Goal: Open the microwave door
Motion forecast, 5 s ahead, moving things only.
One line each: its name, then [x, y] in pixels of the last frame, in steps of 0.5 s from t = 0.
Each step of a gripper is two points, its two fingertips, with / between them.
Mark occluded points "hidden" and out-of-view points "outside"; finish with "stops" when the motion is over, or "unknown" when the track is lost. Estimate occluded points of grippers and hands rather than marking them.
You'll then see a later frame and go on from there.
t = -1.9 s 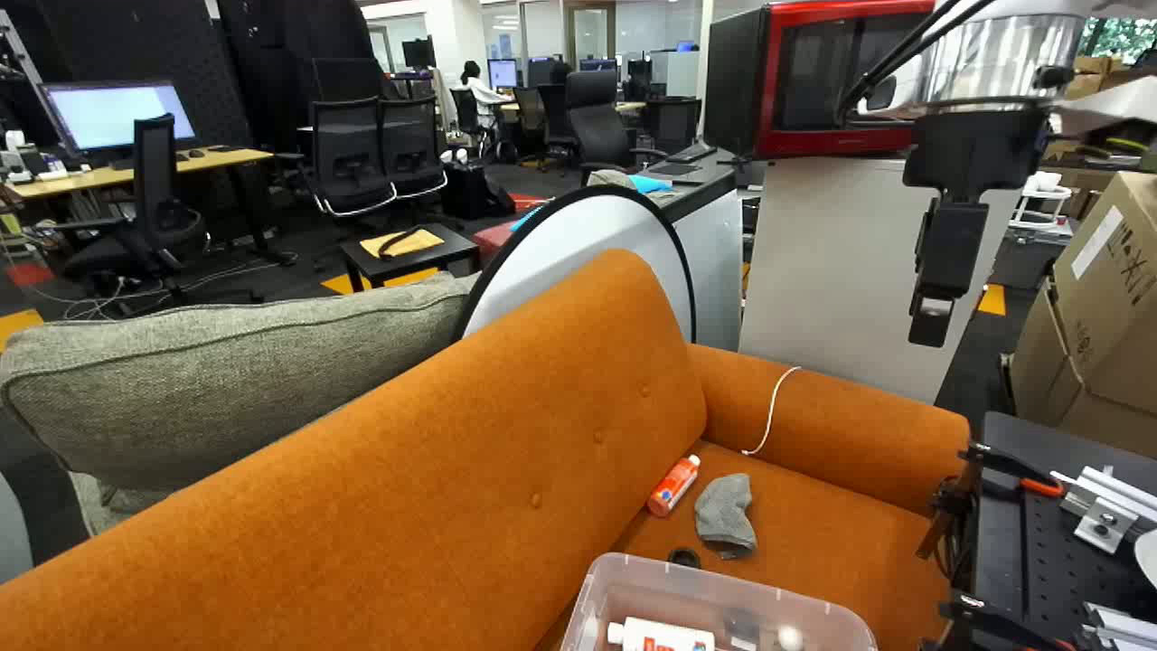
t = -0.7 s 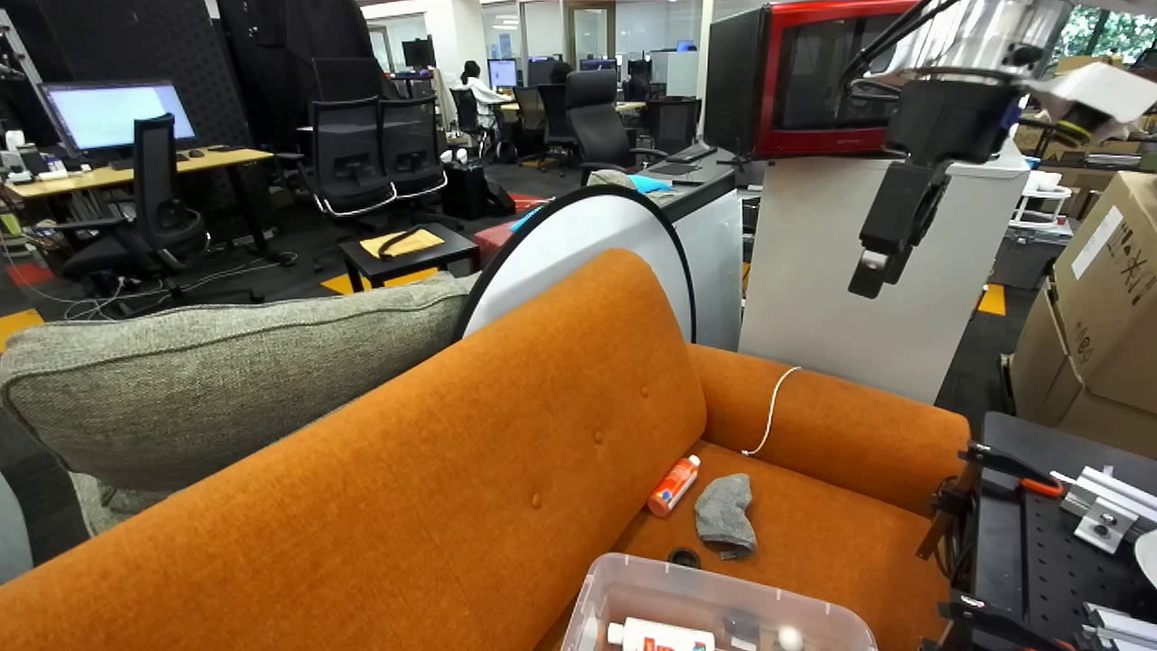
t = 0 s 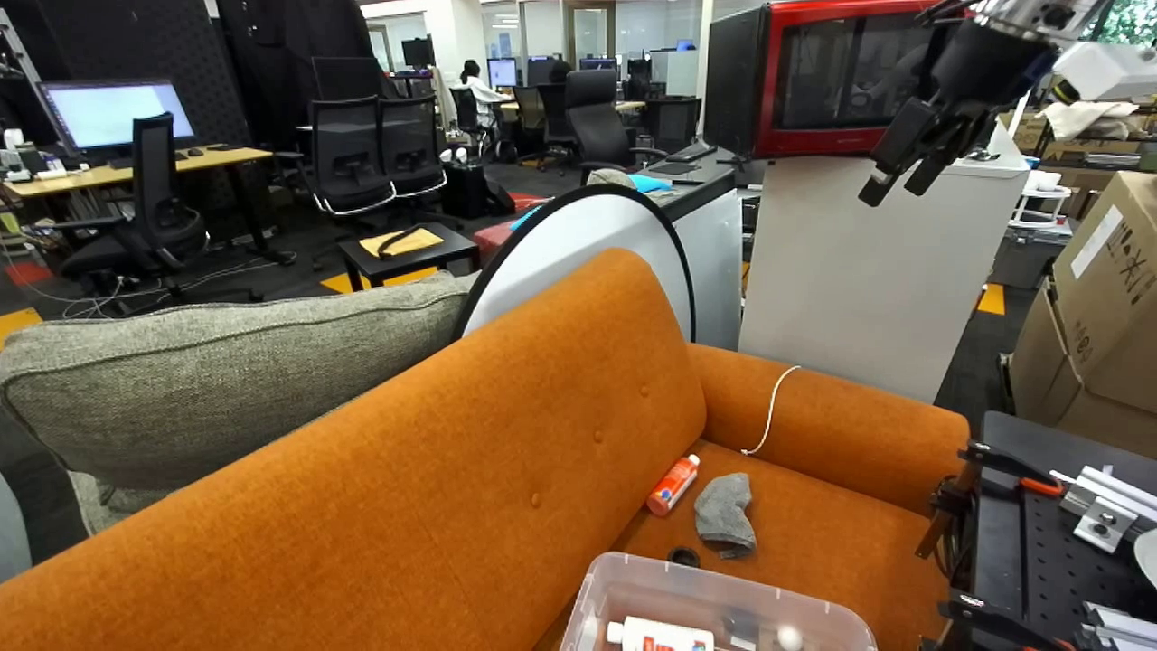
robot gripper: [868, 203]/[913, 193] [866, 204]/[912, 193] [866, 137]/[922, 132] [886, 109]/[940, 115] [905, 84]/[956, 96] [927, 63]/[974, 75] [960, 49]/[998, 64] [960, 53]/[995, 70] [950, 65]/[980, 86] [941, 69]/[972, 88] [939, 69]/[970, 87]

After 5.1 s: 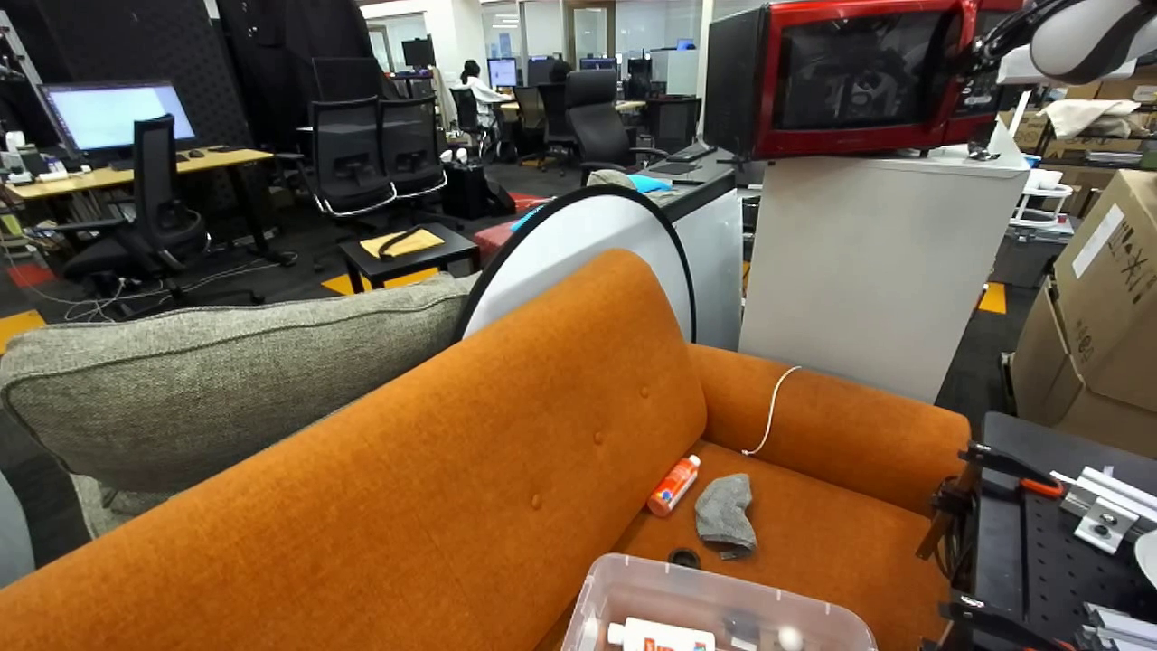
robot gripper: [938, 69]/[969, 87] [938, 74]/[967, 87] [931, 45]/[965, 49] [930, 46]/[963, 49] [920, 52]/[953, 55] [946, 46]/[982, 52] [997, 32]/[1036, 44] [995, 36]/[1036, 45] [983, 43]/[1034, 47] [971, 51]/[1022, 54] [960, 63]/[1009, 67]

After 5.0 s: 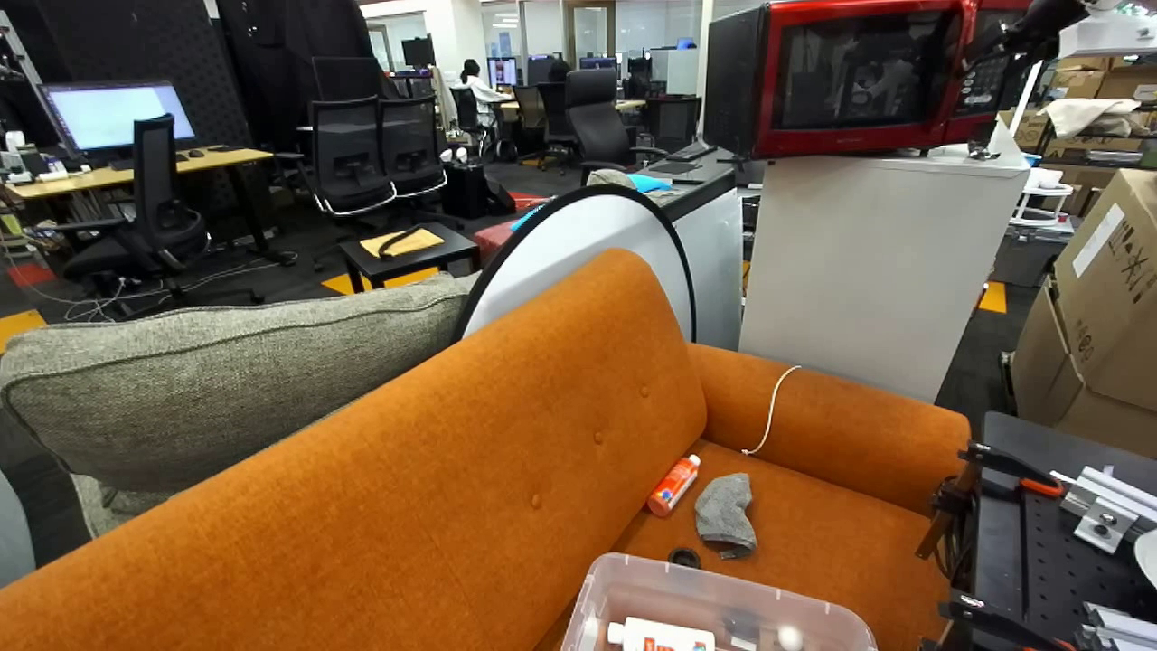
robot gripper: [960, 63]/[1009, 67] [953, 68]/[998, 73] [946, 69]/[985, 78] [940, 69]/[980, 78] [936, 65]/[974, 76] [935, 66]/[968, 76] [938, 71]/[953, 74] stops

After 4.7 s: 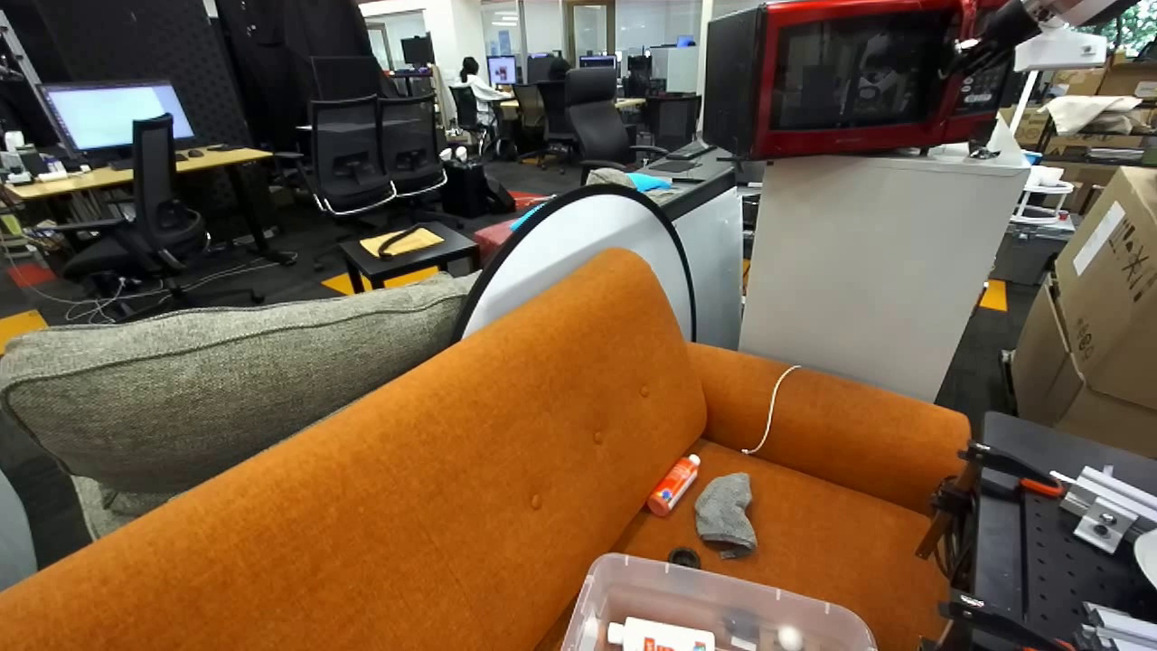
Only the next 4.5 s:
robot gripper: [940, 74]/[951, 76] [938, 74]/[949, 76] [938, 76]/[949, 78] [946, 75]/[960, 77] [955, 74]/[971, 76] [965, 72]/[986, 76] [976, 70]/[1001, 76] [995, 69]/[1016, 74] [1020, 71]/[1035, 73] [1056, 69]/[1069, 71]

